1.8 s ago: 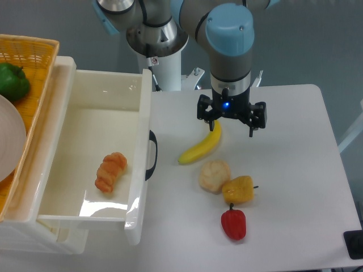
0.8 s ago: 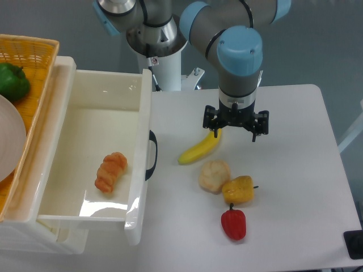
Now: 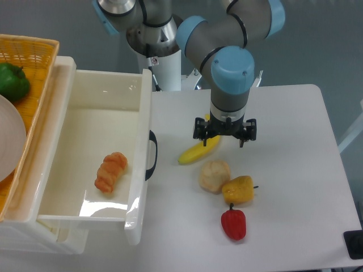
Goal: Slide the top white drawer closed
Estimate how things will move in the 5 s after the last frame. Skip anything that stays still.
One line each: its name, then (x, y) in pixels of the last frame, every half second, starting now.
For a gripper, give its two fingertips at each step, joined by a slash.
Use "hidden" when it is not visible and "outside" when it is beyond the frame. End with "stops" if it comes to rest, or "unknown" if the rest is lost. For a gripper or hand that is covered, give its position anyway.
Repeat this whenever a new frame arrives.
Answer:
white drawer with black handle: (99, 153) (99, 153) (99, 153) (99, 153) (99, 153) (99, 153) (98, 153) (94, 153) (88, 152) (81, 152) (69, 152)
orange twisted bread roll: (111, 172) (111, 172) (111, 172) (111, 172) (111, 172) (111, 172) (111, 172) (106, 171) (100, 171) (91, 171) (79, 171)
gripper: (240, 143)/(207, 142) (228, 153)/(196, 154) (218, 161)/(186, 161) (206, 166)/(174, 165) (200, 171)/(168, 168) (196, 173)/(165, 170) (195, 172)/(164, 169) (191, 174)/(159, 170) (186, 174)/(154, 170) (178, 175)/(146, 170) (168, 175)/(135, 169)

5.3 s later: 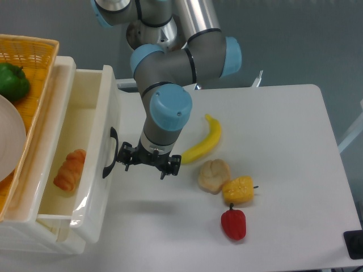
white drawer with black handle: (61, 151) (55, 151) (49, 151) (44, 151) (40, 151) (38, 151) (37, 151) stops
orange twisted bread roll: (71, 171) (64, 170) (58, 170) (53, 169) (50, 169) hidden hidden hidden hidden hidden hidden
gripper: (160, 176)/(127, 168) (154, 176)/(121, 168) (148, 177)/(116, 168) (143, 177)/(110, 168) (139, 178)/(107, 168) (137, 178)/(105, 168) (137, 178)/(105, 168) (134, 178)/(102, 168) stops

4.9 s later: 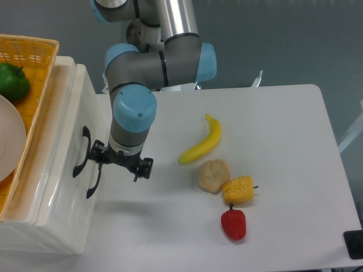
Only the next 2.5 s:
gripper: (134, 178)/(101, 167) (140, 182)/(107, 171) (176, 179)/(143, 169) (217, 171)/(184, 160) (263, 151)/(230, 138) (286, 133)/(253, 120)

